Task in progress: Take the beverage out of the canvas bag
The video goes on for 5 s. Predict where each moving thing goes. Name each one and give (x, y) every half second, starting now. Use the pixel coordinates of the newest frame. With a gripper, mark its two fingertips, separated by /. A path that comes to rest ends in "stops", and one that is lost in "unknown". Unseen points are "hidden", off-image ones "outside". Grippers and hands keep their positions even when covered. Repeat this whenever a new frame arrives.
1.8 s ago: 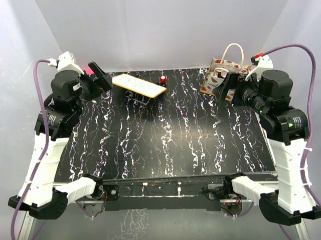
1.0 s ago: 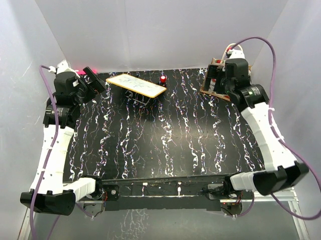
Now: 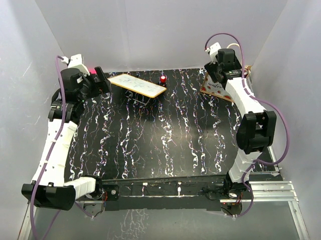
watermelon-print canvas bag: (224, 80) (224, 79) (222, 80) (201, 104) (186, 125) (177, 134) stops
red cola can: hidden hidden (229, 79) hidden hidden hidden hidden (182, 133) stops
red cola can: hidden (241, 75) (236, 81) hidden hidden hidden hidden (176, 123) (176, 123) hidden hidden
silver-topped can: hidden hidden hidden hidden (186, 134) (176, 143) stops
robot's left gripper: (91, 86)/(110, 81) (96, 85)/(116, 82) (99, 85)/(118, 82) (109, 82)/(126, 76) (120, 110)/(130, 97) (119, 130)/(124, 114) (138, 124)/(146, 111) (143, 131)/(153, 124) (144, 133)/(148, 131) (145, 134)/(146, 134) (144, 135)/(145, 135)
robot's right gripper: (219, 75)/(235, 66) (227, 72)/(229, 71) (208, 88)/(209, 87) (190, 110)/(192, 109) (160, 133)/(161, 133) (138, 141)/(146, 138) (163, 127)/(181, 120) (173, 110)/(192, 107) (171, 118)/(189, 113) (163, 130)/(178, 123) (161, 134)/(175, 125)

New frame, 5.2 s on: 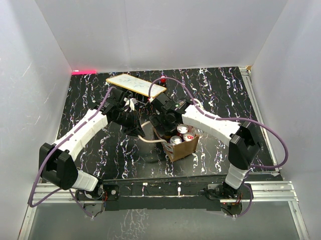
watermelon-print canvas bag: (176, 135) (176, 135) (173, 134) (167, 132) stops
black and yellow can: (170, 131) (169, 131) (164, 128) hidden (222, 98) (209, 105) (206, 102) (206, 102) (206, 102) hidden (206, 102)
red cola can: (182, 133) (181, 133) (179, 132) (172, 132) stops
red cola can: hidden hidden (174, 123) (167, 122) stops
silver-topped can: (175, 143) (175, 143) (172, 143) (166, 143) stops
can with red tab: (188, 140) (187, 140) (185, 140) (178, 139) stops
robot's left gripper: (144, 136)/(145, 136) (142, 135)/(143, 135) (135, 131)/(136, 131) (129, 130)/(130, 130) (130, 130)/(131, 130) (131, 132)/(132, 131) stops
robot's right gripper: (162, 134)/(174, 125) (163, 133)/(173, 127) (159, 123)/(169, 117) (168, 90)/(180, 85) (219, 95)/(233, 96) (206, 103)/(217, 104) (203, 99)/(213, 101) (201, 99)/(216, 101) (200, 112)/(216, 114) (159, 124)/(174, 117) (157, 128)/(172, 120)

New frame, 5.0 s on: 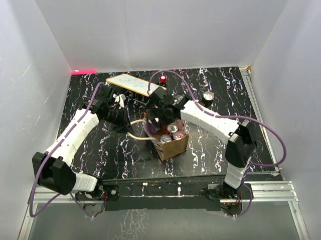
red cola can: (172, 132) (172, 132) (172, 132) (170, 129) (167, 118) (182, 105) (212, 113) (219, 124) (224, 109) (222, 108) (221, 110)
robot's right gripper: (158, 128)/(172, 120) (165, 128)/(179, 122) (166, 134)/(179, 128) (165, 130)/(177, 124) (160, 116)/(173, 111) (174, 95)/(189, 91) (208, 121)/(222, 122) (217, 118)/(230, 123) (220, 104)/(231, 107) (219, 103)/(230, 106) (217, 102)/(233, 107)

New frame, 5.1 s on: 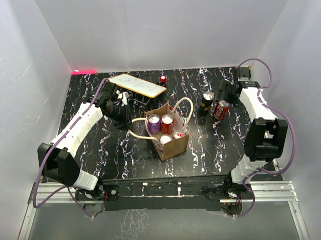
red cola can: (167, 125) (167, 125) (167, 125) (167, 125) (167, 125) (167, 125) (167, 125) (167, 123) (167, 115) (176, 100) (207, 105)
robot's right gripper: (218, 101)/(234, 106) (218, 114)/(235, 120) (192, 106)/(208, 107) (157, 124)/(171, 117) (161, 129)/(176, 120) (161, 128)/(175, 118) (162, 129)/(174, 120) (163, 129)/(173, 121) (158, 115)/(170, 109) (175, 88)/(190, 86) (205, 99)/(221, 99)

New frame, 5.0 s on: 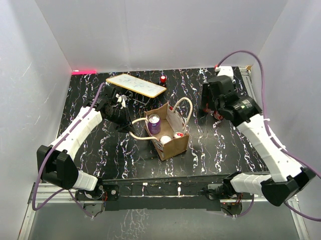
red cola can: (210, 105) (223, 123) (235, 120) stops
robot's right gripper: (205, 101)/(221, 102) (220, 120)/(233, 124) (232, 116)/(245, 122) (231, 116)/(244, 120) (231, 112)/(247, 118) (226, 99)/(242, 106) (178, 97)/(194, 93) (154, 128)/(168, 120) (152, 130)/(165, 122) (149, 127)/(161, 119) (148, 125)/(159, 117)

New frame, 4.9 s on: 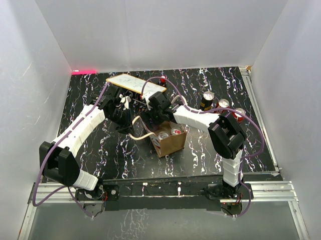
purple soda can: (154, 123) (154, 122) (159, 112) (174, 104) (196, 102) (186, 101) (184, 101) (184, 101) (184, 101) (184, 101) hidden
robot's right gripper: (148, 126)/(160, 117) (148, 124)/(157, 117) (151, 116)/(162, 110) (175, 93)/(189, 89) (189, 101)/(203, 100) (180, 102)/(192, 101) (181, 101)/(192, 100) (179, 101)/(193, 99) (184, 99)/(201, 98) (187, 95)/(206, 90) (158, 126)/(170, 117)

